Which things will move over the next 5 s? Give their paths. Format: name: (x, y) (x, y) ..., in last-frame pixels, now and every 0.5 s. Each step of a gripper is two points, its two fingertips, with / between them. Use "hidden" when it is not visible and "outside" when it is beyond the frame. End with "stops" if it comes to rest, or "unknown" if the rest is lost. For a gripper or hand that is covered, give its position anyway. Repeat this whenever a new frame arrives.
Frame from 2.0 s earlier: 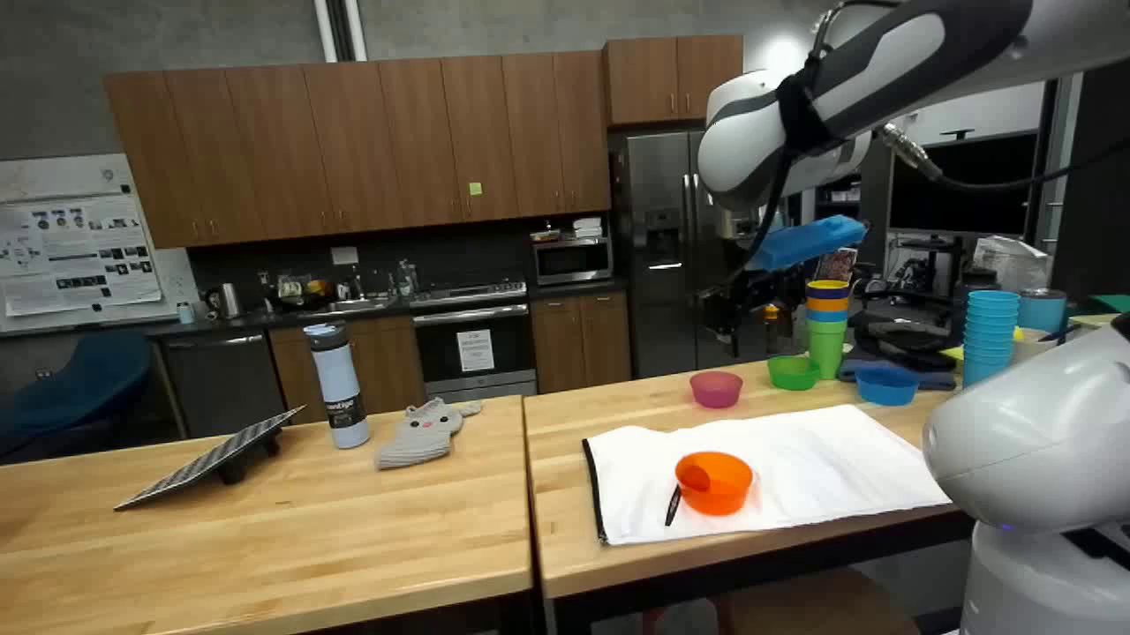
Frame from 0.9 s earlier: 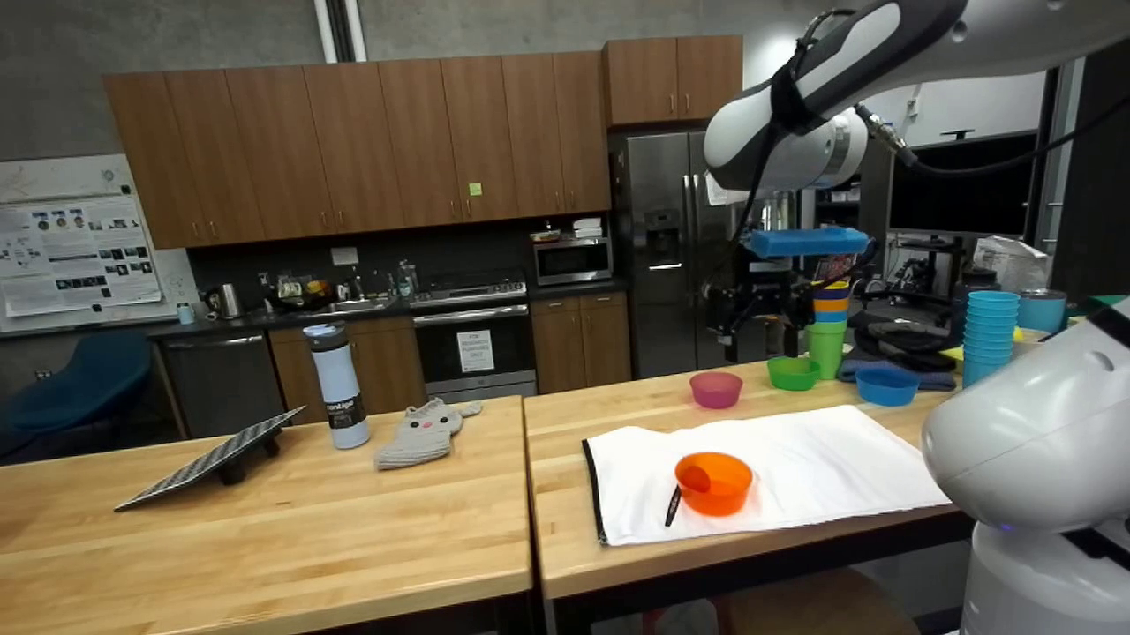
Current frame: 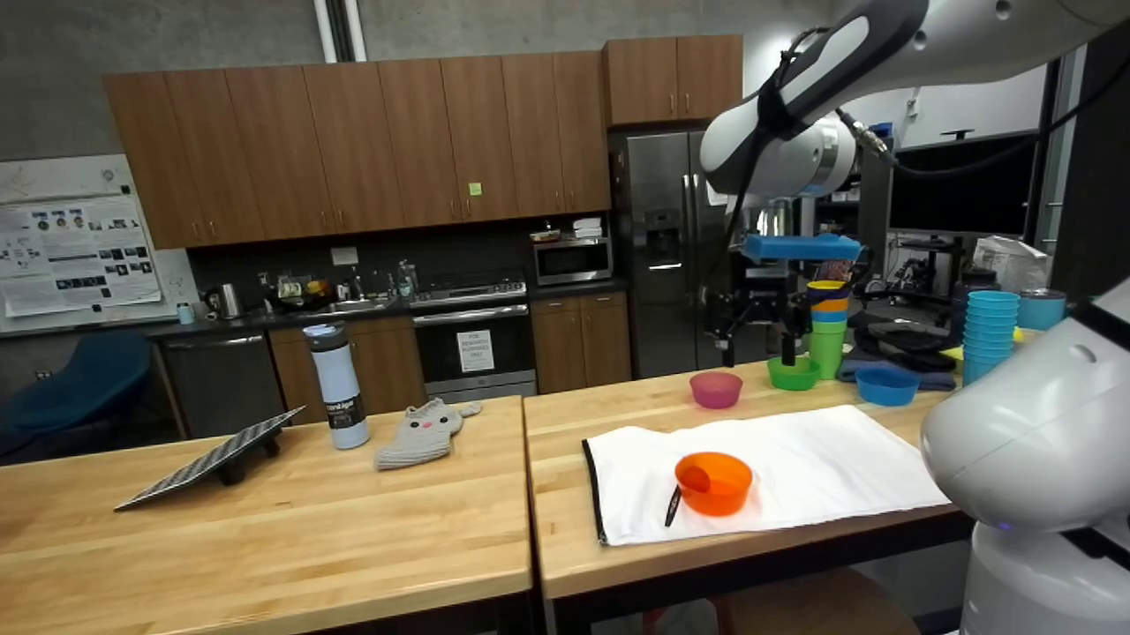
gripper: (785, 368)/(730, 370) (771, 391)/(718, 394) (765, 405)/(714, 416) (754, 418)/(705, 430) (749, 433)/(700, 445) (743, 450)/(695, 463) (742, 456)/(694, 471) (737, 456)/(699, 468) (730, 454)/(689, 466) (718, 466)/(697, 473) (718, 465)/(692, 473)

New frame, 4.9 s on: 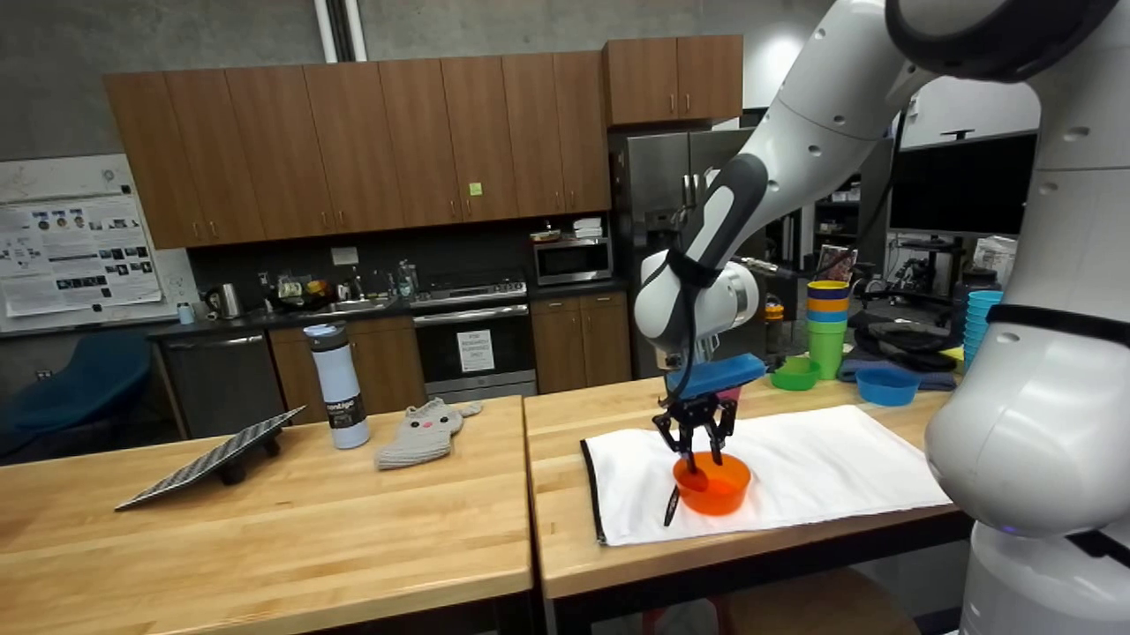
gripper: (717, 465)/(694, 472) (716, 466)/(684, 477) (713, 469)/(685, 479) (721, 475)/(688, 487) (732, 474)/(688, 493) (735, 478)/(695, 499) (725, 490)/(710, 499) (700, 485)/(695, 487) (704, 473)/(682, 483) (724, 456)/(689, 484) (723, 447)/(691, 479)

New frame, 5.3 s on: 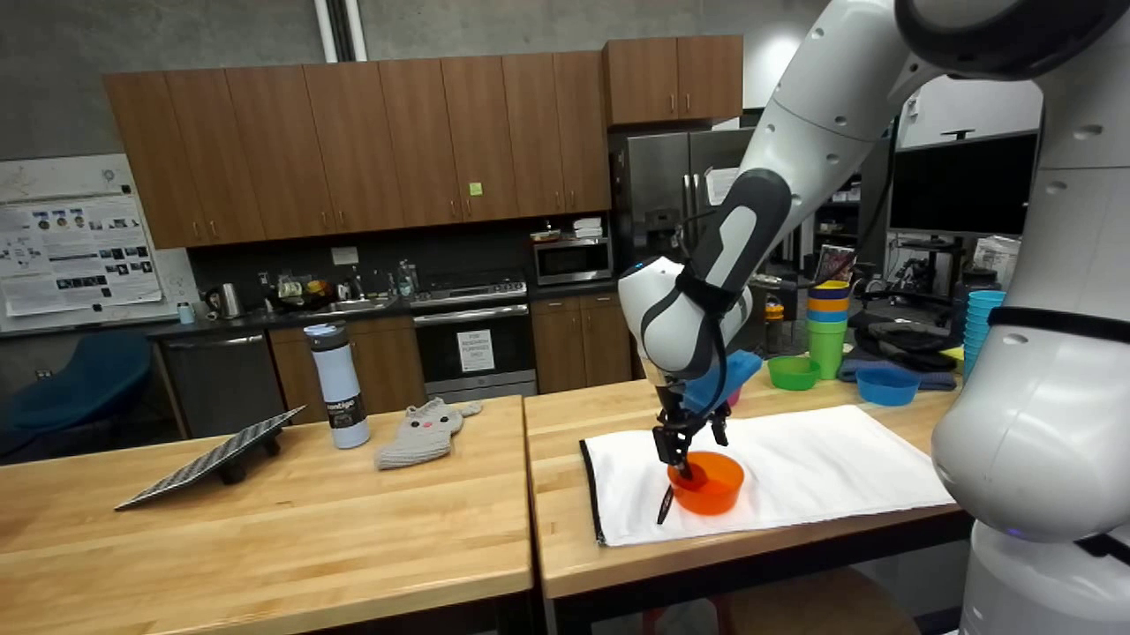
red toy strawberry: (692, 476) (692, 476) (692, 476) (692, 476) (692, 476) (694, 475) (692, 474) (690, 474) (687, 473) (684, 465) (691, 438)
gripper: (721, 447)/(689, 478) (719, 451)/(689, 480) (712, 444)/(683, 476) (715, 456)/(696, 476) (713, 456)/(694, 476) (702, 457)/(682, 478) (699, 465)/(680, 484) (699, 468)/(683, 484) (698, 469)/(682, 484) (692, 461)/(676, 475) (698, 438)/(681, 451)

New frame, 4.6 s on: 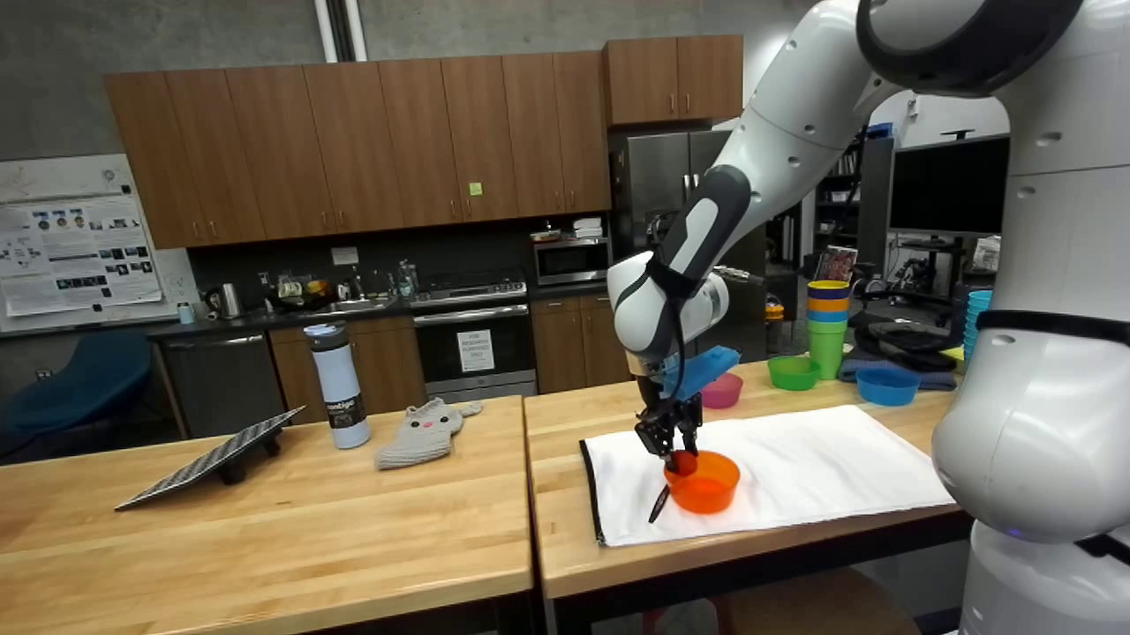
red toy strawberry: (683, 462) (693, 432) (736, 393) (770, 392) (802, 404) (809, 409) (816, 415) (815, 422) (814, 429) stops
gripper: (692, 458)/(675, 472) (703, 430)/(685, 443) (747, 393)/(726, 402) (782, 392)/(760, 398) (815, 405)/(790, 408) (847, 428)/(820, 429) (845, 423)/(818, 425) (827, 424)/(802, 427) (831, 437)/(801, 440) (834, 436)/(797, 440) (828, 428)/(783, 436)

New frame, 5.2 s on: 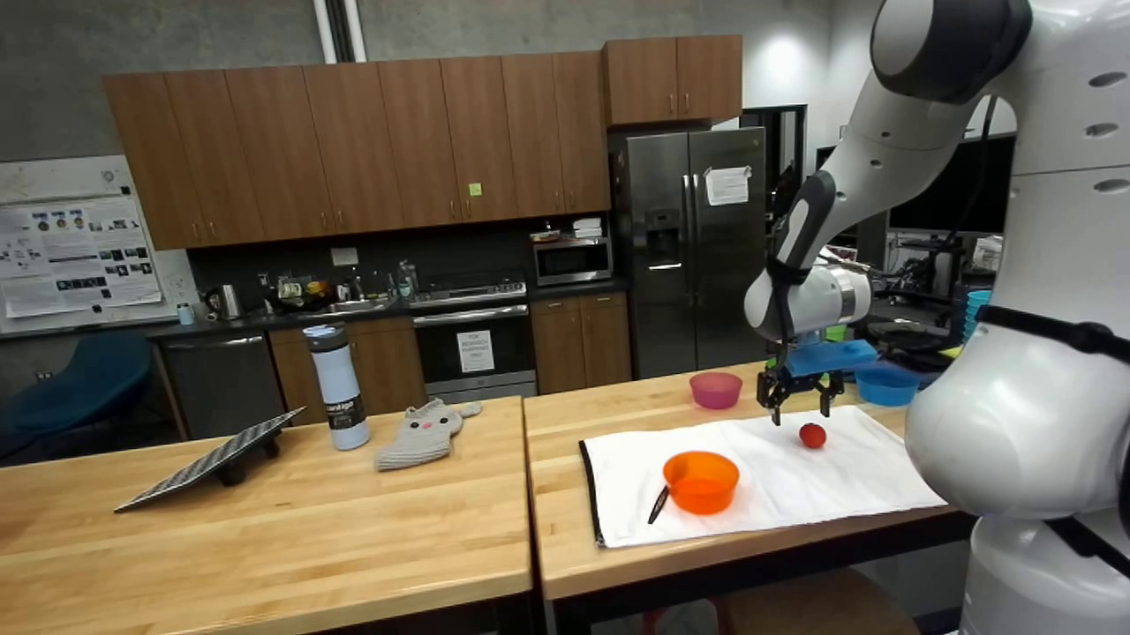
gripper: (823, 416)/(779, 424) (822, 395)/(776, 396) (816, 389)/(769, 377) (802, 378)/(760, 362) (787, 382)/(748, 364) (760, 396)/(722, 377) (768, 400)/(729, 381) (774, 393)/(736, 375) (777, 392)/(738, 379) (775, 391)/(734, 382) (779, 401)/(738, 392)

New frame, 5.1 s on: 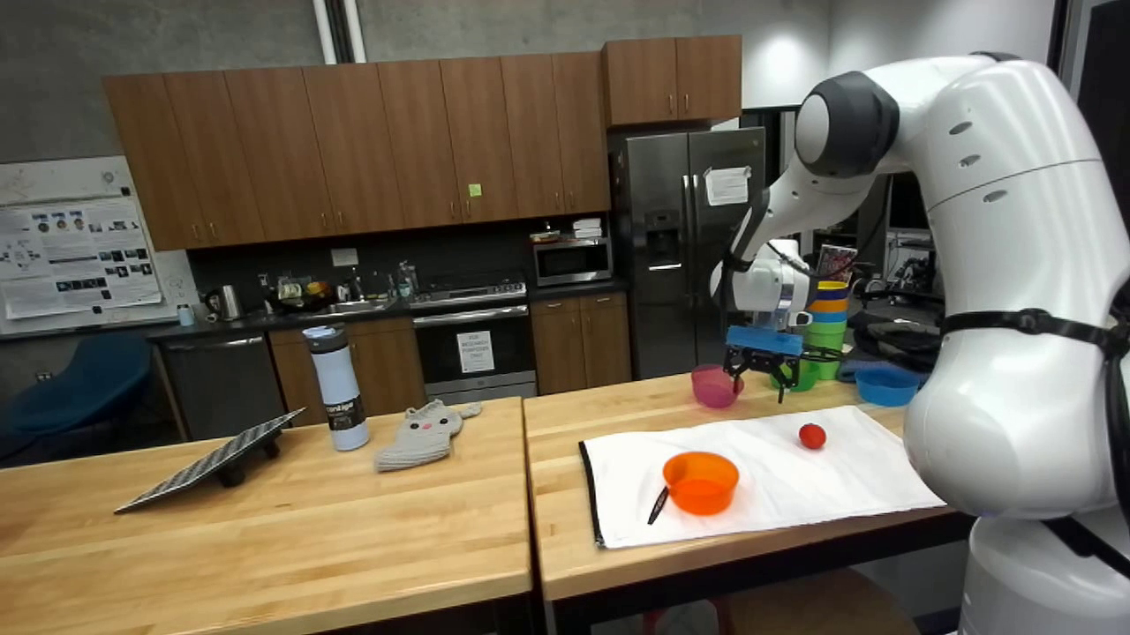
pink bowl: (715, 386) (717, 385) (715, 386) (713, 388) (712, 390) (712, 390) (712, 391) (714, 396) (721, 399) (736, 395) (759, 383)
gripper: (779, 401)/(738, 393) (778, 403)/(737, 394) (777, 394)/(737, 386) (776, 383)/(735, 375) (769, 383)/(729, 374) (757, 395)/(717, 385) (752, 402)/(729, 396) (741, 401)/(740, 400) (748, 398)/(747, 398) (768, 399)/(767, 399) (791, 378)/(789, 378)

